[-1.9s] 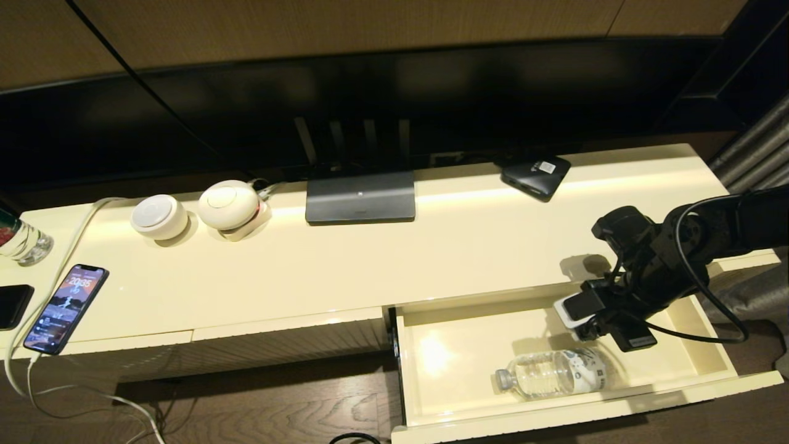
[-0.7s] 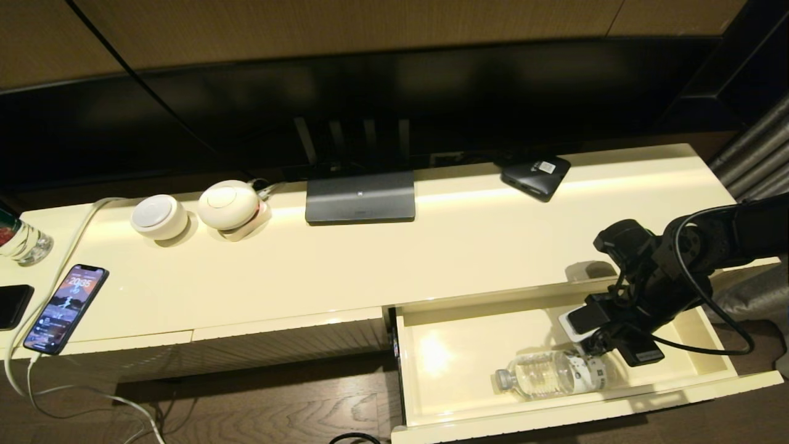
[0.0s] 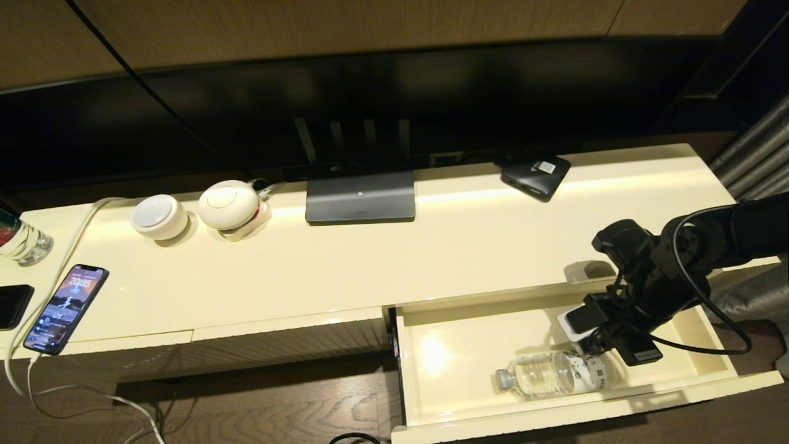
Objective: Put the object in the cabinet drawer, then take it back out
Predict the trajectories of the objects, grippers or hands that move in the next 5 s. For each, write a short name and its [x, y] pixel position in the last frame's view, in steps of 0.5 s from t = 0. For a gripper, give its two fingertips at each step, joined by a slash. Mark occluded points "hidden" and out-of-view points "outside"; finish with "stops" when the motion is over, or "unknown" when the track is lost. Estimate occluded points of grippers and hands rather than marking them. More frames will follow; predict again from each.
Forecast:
robot's right gripper: [588, 346]/[587, 345] [597, 358]/[579, 325] [601, 367]/[574, 319] [602, 370]/[573, 317] [602, 370]/[572, 315] [598, 365]/[569, 310] [592, 363]/[564, 309] [590, 368]/[561, 314] [589, 369]/[561, 315] stops

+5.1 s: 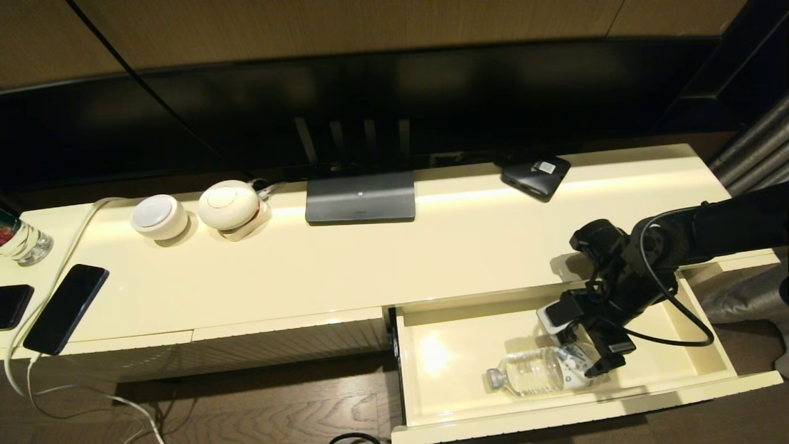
robot's right gripper: [583, 367]/[554, 313] [582, 366]/[553, 313] [582, 368]/[553, 314] [583, 367]/[554, 312] [588, 376]/[557, 320] [592, 379]/[560, 323] [593, 381]/[561, 326] [591, 382]/[560, 327] [591, 382]/[560, 328] stops

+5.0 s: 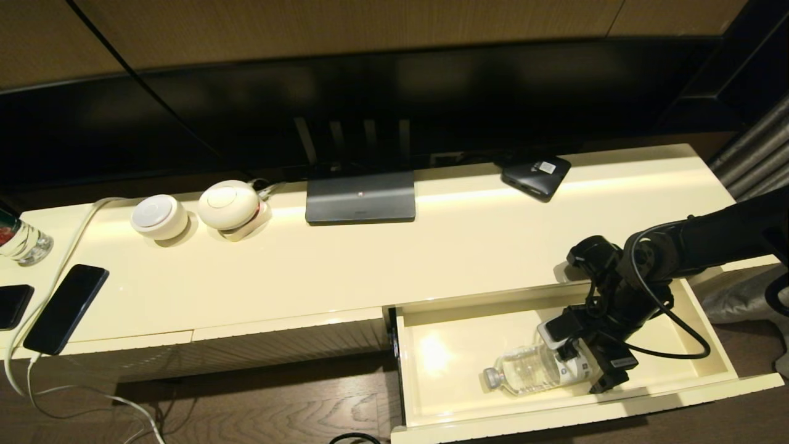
clear plastic water bottle: [541, 368] [541, 369] [542, 365] [548, 353] [556, 340] [569, 323] [576, 305] [579, 237] [604, 189] [622, 184] [637, 172]
robot's right gripper: [590, 388]/[559, 334] [582, 374]/[565, 345] [582, 369]/[567, 342] [593, 357]/[578, 330] [603, 346]/[588, 318] [616, 335]/[603, 303] [620, 329]/[614, 295] [602, 277]/[615, 251] [605, 229]/[634, 215] [607, 221]/[640, 217] [611, 204]/[644, 206]

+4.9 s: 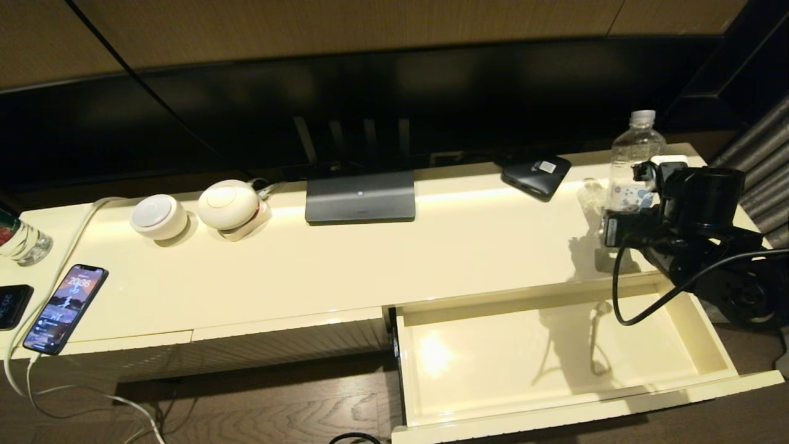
clear plastic water bottle: [635, 174] [648, 158] [653, 150] [647, 156] [641, 162] [641, 164] [640, 177] stops
robot's right gripper: [608, 209]/[641, 210] [623, 179]/[658, 184] [614, 183]/[645, 191] [601, 193]/[630, 201] [599, 187]/[628, 196] [599, 191]/[626, 200] [594, 191]/[637, 205] [597, 187]/[650, 204] [617, 163]/[681, 181] [657, 126]/[736, 143] [699, 120]/[736, 114]

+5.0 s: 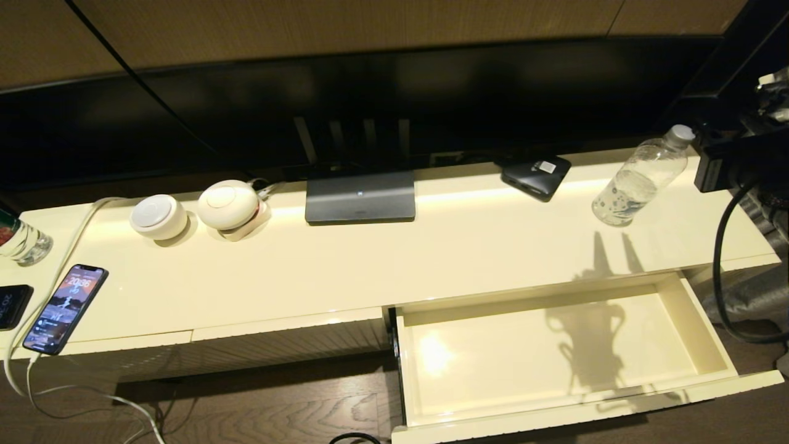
cream cabinet drawer: [565, 355] [565, 355] [565, 355] [565, 355] [565, 355] [565, 355] [565, 355] [562, 347] [556, 328] [548, 300] [542, 280]
robot's right gripper: [699, 120]/[736, 114] [674, 179]/[676, 178] [623, 300]/[623, 298] [611, 401]/[611, 399] [611, 443]/[611, 442] outside outside/[614, 443] [607, 406]/[606, 404] [589, 379]/[589, 378] [577, 342]/[578, 341] [565, 318]/[565, 316]

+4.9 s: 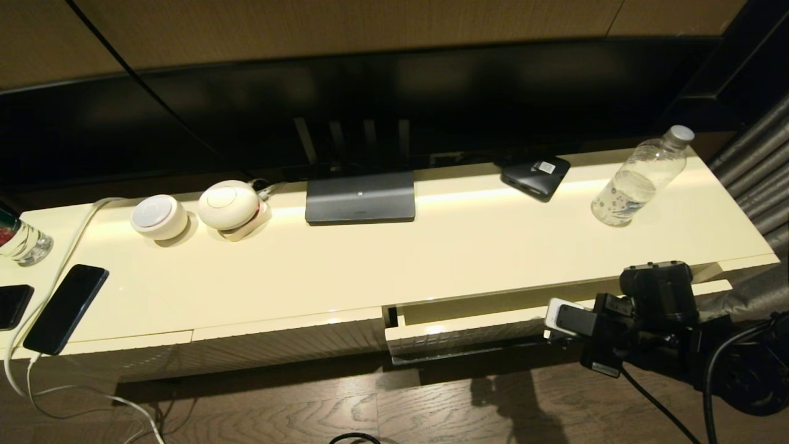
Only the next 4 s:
cream cabinet drawer: [542, 282] [538, 266] stops
robot's right gripper: [567, 319]/[567, 318] [552, 300]/[553, 299] [552, 297]/[552, 296] [607, 309]/[607, 308] [747, 366]/[748, 364] outside outside outside outside

